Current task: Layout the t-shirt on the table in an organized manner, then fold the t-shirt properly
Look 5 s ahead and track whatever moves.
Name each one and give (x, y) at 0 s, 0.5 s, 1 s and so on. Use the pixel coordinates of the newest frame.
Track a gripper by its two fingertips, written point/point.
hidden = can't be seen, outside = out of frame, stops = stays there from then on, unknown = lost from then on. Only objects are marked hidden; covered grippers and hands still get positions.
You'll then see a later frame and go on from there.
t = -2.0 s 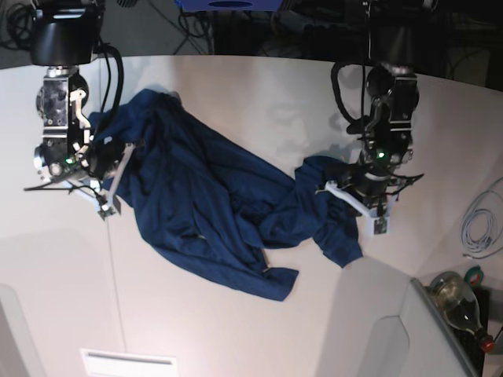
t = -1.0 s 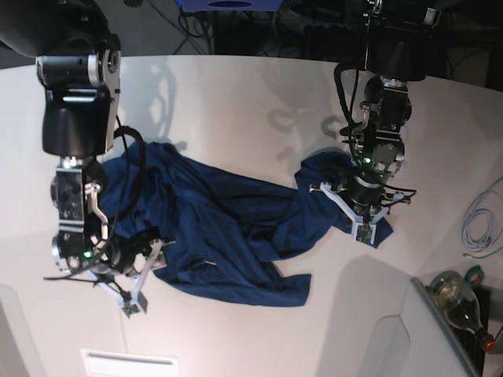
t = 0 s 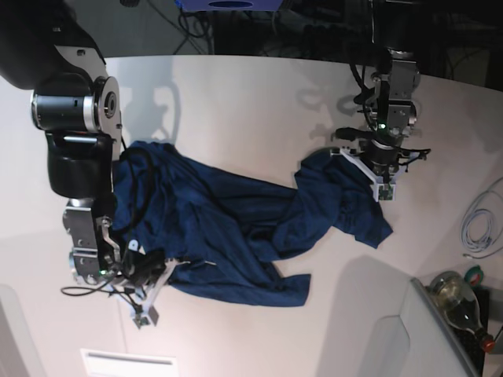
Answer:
dark blue t-shirt: (218, 221) (218, 221) (218, 221) (198, 228) (196, 228) (193, 230) (193, 229) (198, 220) (199, 216) stops
robot's left gripper: (371, 180)/(371, 180) (369, 183)/(368, 183) (375, 183)/(374, 183) (383, 178)/(383, 178) (405, 169)/(405, 169) (424, 146)/(424, 146) (428, 148)/(428, 148) (431, 170)/(431, 170) (369, 188)/(369, 188) (382, 147)/(372, 152) (365, 126)/(346, 134)
robot's right gripper: (168, 280)/(163, 281) (164, 250)/(150, 250) (133, 306)/(133, 306) outside (198, 260)/(172, 274) (212, 230)/(189, 242) (215, 228)/(214, 229) (212, 103)/(211, 104) (109, 184)/(76, 188) (99, 178)/(74, 165) (109, 174)/(107, 173)

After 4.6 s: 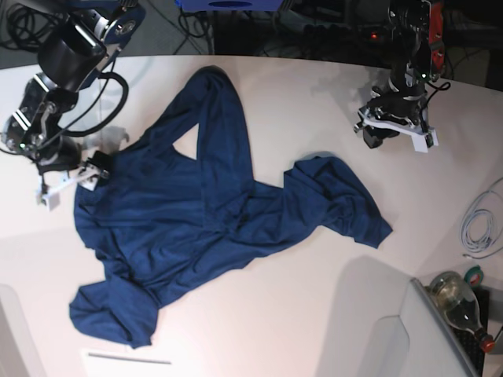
dark blue t-shirt: (199, 216) (197, 213) (195, 210) (195, 210) (198, 214) (206, 223) (214, 233) (219, 238) (218, 236) (215, 232) (215, 231)
robot's left gripper: (385, 136)/(369, 144) (365, 128)/(347, 135) (346, 195)/(322, 198) (327, 205)/(315, 207) (324, 234)/(322, 234) (329, 342)/(328, 343) outside outside outside outside (394, 265)/(370, 281)
robot's right gripper: (103, 183)/(79, 170) (109, 169)/(108, 168) (107, 150)/(106, 150) (107, 154)/(106, 154) (107, 155)/(106, 154) (100, 145)/(99, 145) (93, 145)/(92, 145) (94, 142)/(93, 142) (93, 141)/(92, 141) (93, 141)/(92, 141) (88, 141)/(87, 141)

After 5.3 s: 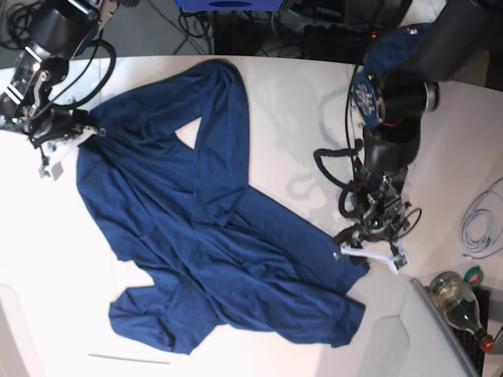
dark blue t-shirt: (215, 231) (212, 225) (212, 225) (215, 223) (223, 219) (226, 216) (226, 216) (229, 214) (236, 208) (241, 204) (244, 201)
robot's left gripper: (383, 244)/(360, 259) (381, 250)/(364, 262) (319, 268)/(319, 268) (345, 239)/(344, 240) (374, 197)/(374, 197) (430, 191)/(420, 200) (411, 195)/(385, 216) (405, 205)/(404, 206) (423, 160)/(422, 161) (430, 146)/(429, 147) (436, 140)/(435, 141)
robot's right gripper: (88, 139)/(87, 139) (86, 160)/(67, 159) (69, 172)/(69, 172) (68, 171)/(68, 171) (69, 170)/(68, 170) (70, 170)/(70, 170) (70, 170)/(70, 170) (162, 129)/(161, 130) (268, 140)/(246, 161) (262, 168)/(237, 187) (260, 170)/(253, 174)

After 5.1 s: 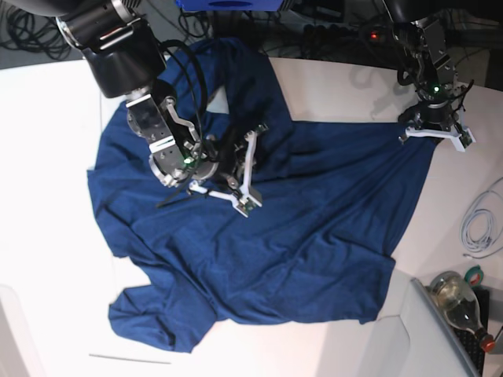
dark blue t-shirt: (244, 201) (244, 200) (247, 208) (249, 209) (251, 208) (251, 208) (250, 212) (242, 234) (234, 257) (205, 335) (196, 240)
robot's left gripper: (435, 139)/(434, 140) (435, 139)/(434, 140) (433, 134)/(432, 134) (434, 131)/(433, 132) (442, 133)/(441, 134) (442, 132)/(441, 133) (442, 124)/(441, 125) (458, 136)/(457, 136) (392, 308)/(391, 309) outside (389, 210)/(388, 210)
robot's right gripper: (258, 168)/(253, 172) (267, 207)/(266, 207) (353, 264)/(353, 265) (318, 274)/(294, 287) (122, 190)/(99, 178) (101, 167)/(80, 154) (116, 160)/(115, 159) (87, 159)/(86, 158) (53, 295)/(52, 294) (3, 372)/(2, 372) (55, 196)/(54, 195)

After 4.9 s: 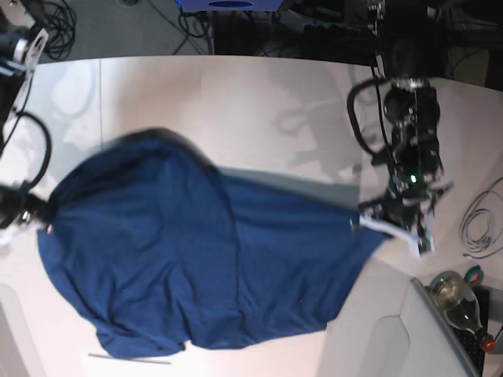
dark blue t-shirt: (194, 244) (204, 225) (211, 210) (213, 204) (213, 204) (213, 203) (213, 203) (213, 203) (215, 204) (219, 208) (221, 212)
robot's left gripper: (391, 237)/(389, 237) (387, 163)/(386, 164) (411, 146)/(409, 146) (403, 137)/(402, 137) (403, 137)/(402, 138) (404, 131)/(403, 131) (405, 130)/(404, 131) (405, 131)/(404, 132) (406, 130)/(405, 131) (464, 101)/(431, 127) (465, 105)/(431, 130)
robot's right gripper: (47, 224)/(46, 223) (57, 173)/(57, 173) (62, 155)/(61, 155) (58, 159)/(42, 145) (177, 167)/(153, 171) (201, 226)/(177, 231) (212, 222)/(189, 229) (205, 222)/(202, 223) (230, 231)/(229, 232) (284, 264)/(283, 265) (298, 280)/(297, 281)

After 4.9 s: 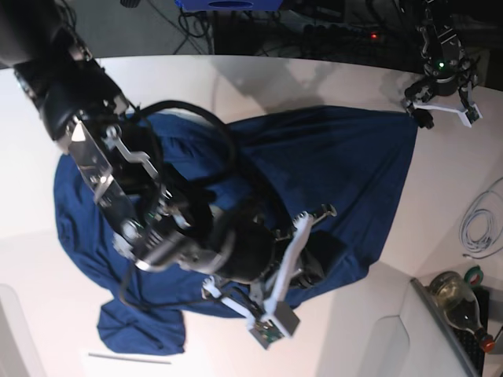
robot's left gripper: (462, 98)/(428, 123) (473, 119)/(439, 145) (474, 124)/(440, 151) (474, 120)/(440, 146) (481, 120)/(447, 145) (481, 120)/(447, 145) (478, 103)/(444, 127) (445, 96)/(445, 97) (430, 100)/(407, 115) (409, 124)/(386, 140) (388, 130)/(387, 131)
robot's right gripper: (316, 285)/(315, 285) (143, 194)/(142, 194) outside outside (164, 343)/(164, 343) (331, 245)/(330, 246) (341, 214)/(340, 214) (345, 198)/(316, 208) (160, 210)/(134, 202) (72, 175)/(52, 163) (74, 150)/(61, 134)

